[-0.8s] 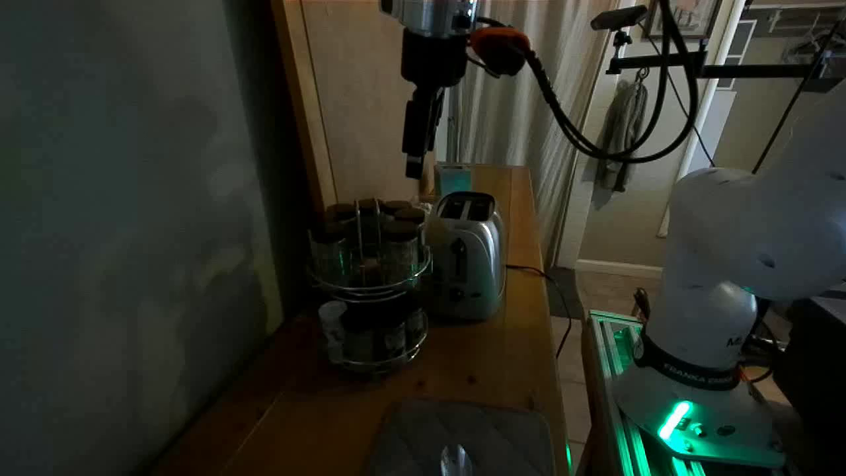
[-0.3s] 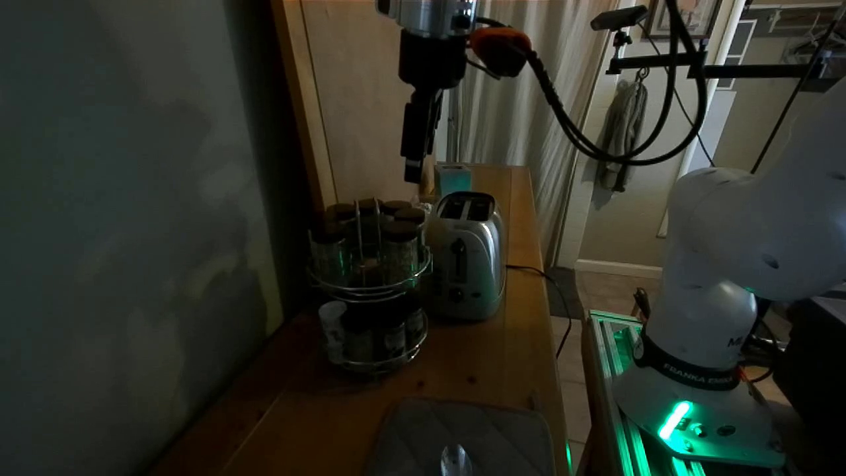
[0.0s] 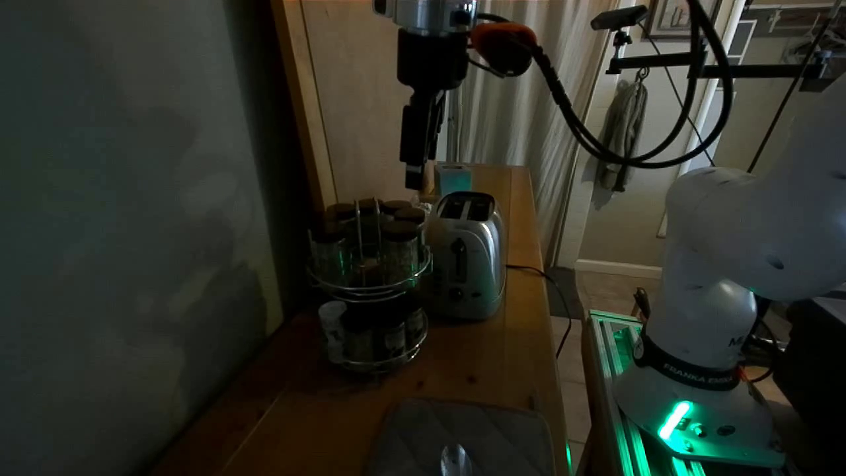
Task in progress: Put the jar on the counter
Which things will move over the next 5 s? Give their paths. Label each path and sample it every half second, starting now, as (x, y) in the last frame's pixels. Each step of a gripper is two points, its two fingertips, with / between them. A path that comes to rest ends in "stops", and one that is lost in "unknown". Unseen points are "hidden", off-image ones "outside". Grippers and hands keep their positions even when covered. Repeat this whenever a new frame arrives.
glass spice jar with dark lid: (400, 253) (400, 253) (400, 253) (400, 253) (400, 253) (400, 253) (400, 253) (400, 253) (399, 249) (396, 244) (392, 235)
gripper: (426, 158)/(413, 186) (424, 183)/(404, 207) (420, 204)/(395, 227) (421, 213)/(393, 236) (425, 220)/(389, 244) (426, 228)/(391, 251) (428, 216)/(389, 246) (420, 229)/(400, 245) (419, 228)/(399, 244) (411, 216)/(391, 231) (408, 206)/(387, 222)

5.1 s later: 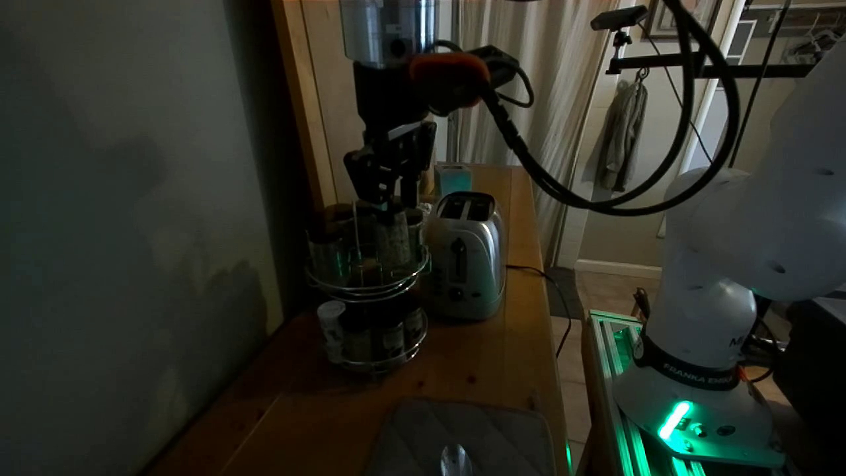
glass spice jar with dark lid: (391, 233) (381, 232) (379, 246) (381, 280) (381, 316) (366, 368) (373, 425) (400, 453) (420, 462) (434, 461) (434, 461)
gripper: (406, 204)/(385, 220) (397, 198)/(378, 215) (394, 209)/(381, 231) (391, 254)/(389, 282) (390, 268)/(391, 296) (372, 320)/(377, 352) (371, 386)/(383, 424) (391, 410)/(414, 446) (409, 427)/(438, 461) (405, 411)/(463, 468) (396, 398)/(458, 458)

